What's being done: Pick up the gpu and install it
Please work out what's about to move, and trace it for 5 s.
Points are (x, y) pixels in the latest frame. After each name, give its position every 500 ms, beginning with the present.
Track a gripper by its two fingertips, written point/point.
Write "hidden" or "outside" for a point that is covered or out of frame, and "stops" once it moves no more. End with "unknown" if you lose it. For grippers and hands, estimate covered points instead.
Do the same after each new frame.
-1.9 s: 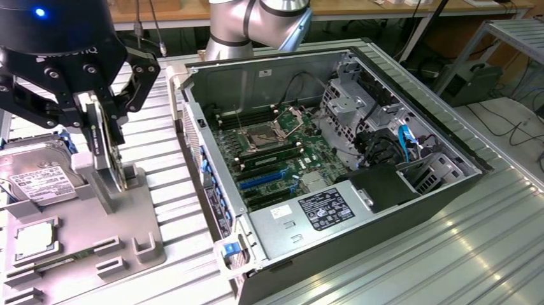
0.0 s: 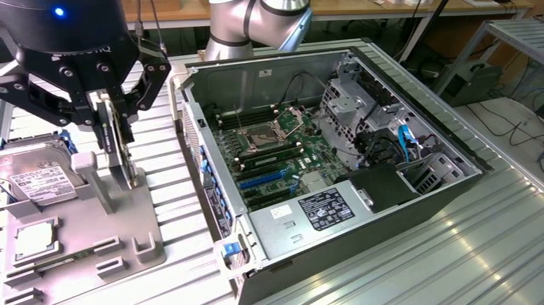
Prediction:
graphics card: (116, 141) (119, 140) (123, 138) (127, 137) (131, 136) (134, 135) (138, 135) (141, 134) (144, 133) (149, 132) (155, 131)
gripper: (127, 138)/(109, 143) (130, 138)/(111, 142) (133, 137)/(115, 141) (138, 136)/(120, 140) (141, 136)/(123, 140) (143, 135)/(125, 139) (146, 134)/(129, 138) (150, 134)/(133, 138) (154, 133)/(137, 137) (158, 132)/(141, 136) (163, 131)/(146, 135)

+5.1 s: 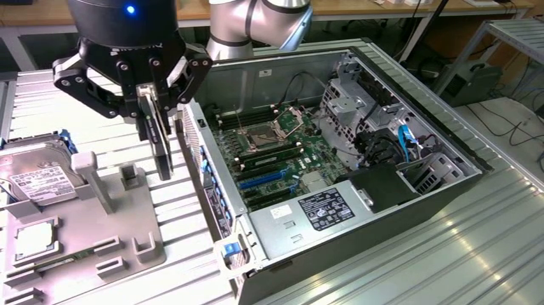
graphics card: (156, 130) (162, 129) (168, 127) (174, 126) (179, 125) (185, 124) (190, 123) (196, 122) (203, 120) (210, 119) (219, 118)
gripper: (164, 131)/(148, 135) (171, 130)/(154, 133) (175, 129)/(159, 132) (180, 128)/(164, 131) (185, 127)/(170, 130) (190, 126)/(174, 129) (196, 124)/(181, 128) (201, 124)/(185, 127) (205, 123)/(190, 126) (212, 121)/(197, 125) (221, 120)/(206, 123)

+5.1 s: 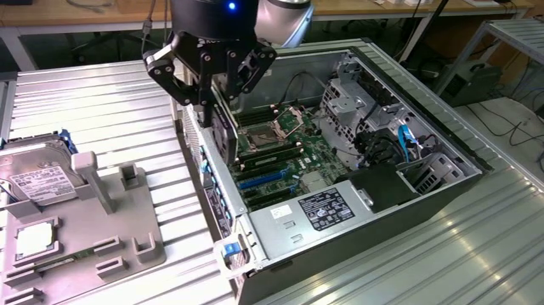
graphics card: (221, 118) (226, 117) (231, 116) (237, 114) (243, 112) (249, 111) (254, 110) (260, 109) (264, 108) (270, 107) (274, 105)
gripper: (222, 119)/(208, 123) (228, 118)/(214, 121) (234, 117)/(221, 120) (240, 116)/(226, 119) (246, 115)/(232, 118) (250, 114)/(237, 117) (255, 113)/(242, 116) (260, 112)/(247, 115) (264, 111)/(252, 114) (269, 110)/(256, 113) (274, 109)/(262, 112)

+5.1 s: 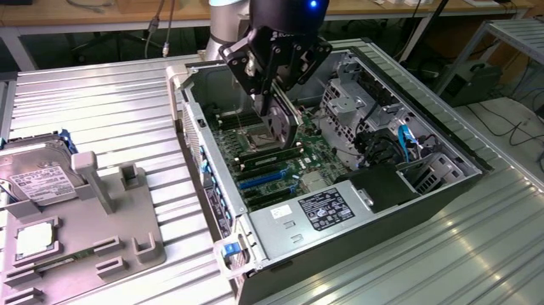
graphics card: (275, 105) (281, 104) (286, 103) (290, 102) (293, 101) (298, 100) (301, 99) (305, 98) (310, 97) (315, 96) (319, 95)
gripper: (275, 109)/(263, 112) (281, 108)/(268, 110) (285, 107)/(273, 110) (288, 105)/(277, 108) (292, 103)/(280, 105) (296, 102)/(285, 104) (300, 101)/(289, 103) (305, 100)/(294, 102) (310, 99)/(299, 101) (314, 98)/(303, 101) (320, 97)/(309, 100)

